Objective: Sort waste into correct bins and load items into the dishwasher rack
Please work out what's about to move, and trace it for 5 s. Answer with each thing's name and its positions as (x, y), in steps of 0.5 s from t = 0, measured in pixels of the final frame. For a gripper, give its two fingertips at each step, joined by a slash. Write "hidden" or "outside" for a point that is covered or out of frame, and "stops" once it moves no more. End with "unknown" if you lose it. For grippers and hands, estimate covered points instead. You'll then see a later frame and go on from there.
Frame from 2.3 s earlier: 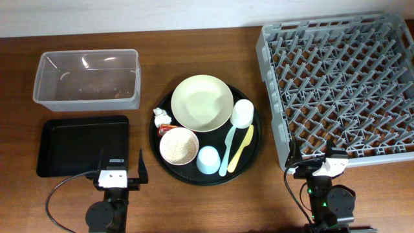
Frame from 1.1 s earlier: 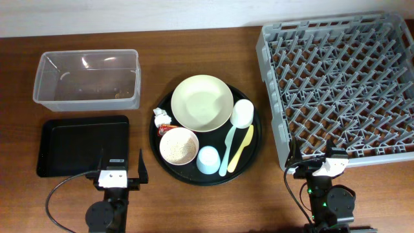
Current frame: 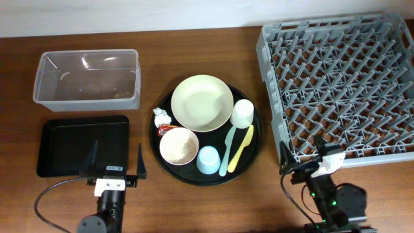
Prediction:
white cup: (242, 114) (242, 114) (242, 114) (242, 114) (242, 114) (242, 114) (243, 116) (243, 118) (245, 110) (263, 85) (353, 81)
robot's left gripper: (98, 140)/(138, 143) (95, 130)/(136, 135) (116, 98)/(151, 109) (132, 86)/(163, 98) stops
robot's right gripper: (283, 142)/(315, 136) (280, 104)/(313, 103) (257, 104)/(287, 103) (238, 108)/(266, 103) (232, 111)/(257, 105) (233, 111)/(254, 106) (233, 111)/(257, 106) (233, 114)/(256, 108) (238, 112)/(255, 108) (253, 73)/(273, 70) (352, 65)/(374, 71)

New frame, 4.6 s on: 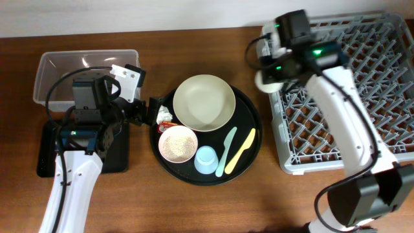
white cup: (269, 79) (375, 82) (395, 92) (384, 91) (378, 96) stops
robot's left gripper: (131, 87)/(162, 98) (131, 87)/(162, 98) (131, 87)/(162, 98) (131, 87)/(162, 98) (131, 87)/(162, 98) (131, 87)/(162, 98) (131, 87)/(162, 98) (131, 87)/(162, 98) (131, 87)/(162, 98) (80, 93)/(116, 94) (59, 102)/(96, 98)
robot's right gripper: (268, 71)/(288, 69) (373, 68)/(394, 76) (395, 78)/outside (385, 78)/(403, 88) (375, 79)/(400, 94) (348, 56)/(375, 69) (229, 116)/(254, 108) (206, 165)/(226, 146) (202, 168)/(222, 149) (200, 167)/(220, 147) (198, 170)/(218, 148)

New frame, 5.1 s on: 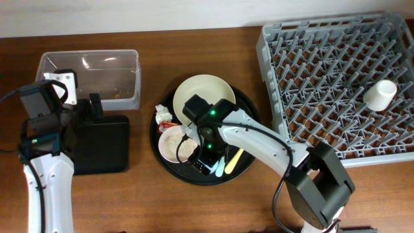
light blue cup: (206, 160) (206, 160) (219, 139) (231, 118) (251, 101) (305, 100) (359, 98) (393, 102) (398, 113) (400, 122) (392, 126)
robot's right gripper: (199, 173)/(218, 151) (197, 168)/(214, 150) (204, 165)/(218, 150) (204, 149)/(219, 134) (253, 92)/(276, 87) (350, 75)/(372, 84) (378, 79)/(399, 92) (392, 92)/(412, 107) (411, 108)/outside (398, 110)/(413, 129) (392, 107)/(411, 132)

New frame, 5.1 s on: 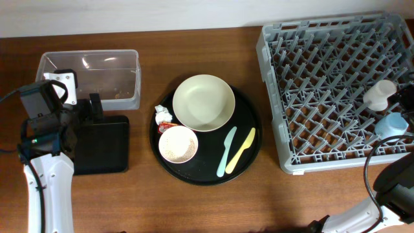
cream plate: (204, 103) (204, 103) (204, 103) (204, 103) (204, 103) (220, 91) (247, 69) (306, 42) (386, 27) (411, 26) hidden
pink bowl of rice: (178, 144) (178, 144) (178, 144) (178, 144) (178, 144) (177, 139) (176, 128) (177, 121) stops
crumpled white tissue: (163, 115) (163, 115) (163, 115) (163, 115) (163, 115) (171, 109) (185, 98) (196, 94) stops
red wrapper: (173, 128) (173, 128) (173, 128) (173, 128) (173, 128) (177, 123) (185, 114) (192, 111) stops
light blue plastic knife: (226, 151) (226, 151) (226, 151) (226, 151) (226, 151) (221, 155) (210, 162) (202, 164) stops
yellow plastic knife: (241, 150) (241, 150) (241, 150) (241, 150) (241, 150) (234, 157) (221, 171) (210, 177) stops
robot's right gripper: (390, 106)/(409, 131) (300, 65)/(327, 72) (221, 108)/(241, 104) (225, 106)/(240, 104) (234, 102)/(235, 102) (241, 89)/(241, 89) (272, 58)/(272, 58) (349, 31)/(349, 31) outside outside outside

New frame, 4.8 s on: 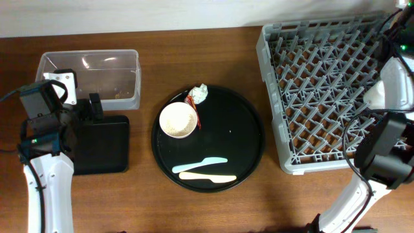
cream plate: hidden (401, 49) (378, 56) (367, 60) stops
robot's right gripper: outside outside (352, 27)/(379, 5) (321, 50)/(352, 37) (224, 70)/(251, 59) (195, 101)/(217, 91) (197, 110)/(219, 99) (208, 168)/(217, 149) (205, 171)/(208, 151) stops

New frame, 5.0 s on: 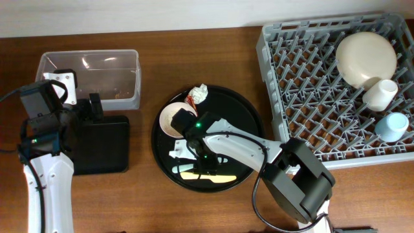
light blue plastic knife: (200, 164) (200, 164) (200, 164) (199, 163) (198, 161) (197, 155) stops
robot's right gripper: (205, 174)/(207, 153) (208, 173)/(211, 152) (207, 171)/(209, 152) (207, 168)/(209, 150) (208, 162)/(209, 154) (210, 159)/(210, 156) (210, 156)/(210, 156) (200, 165)/(201, 151) (194, 161)/(194, 142) stops

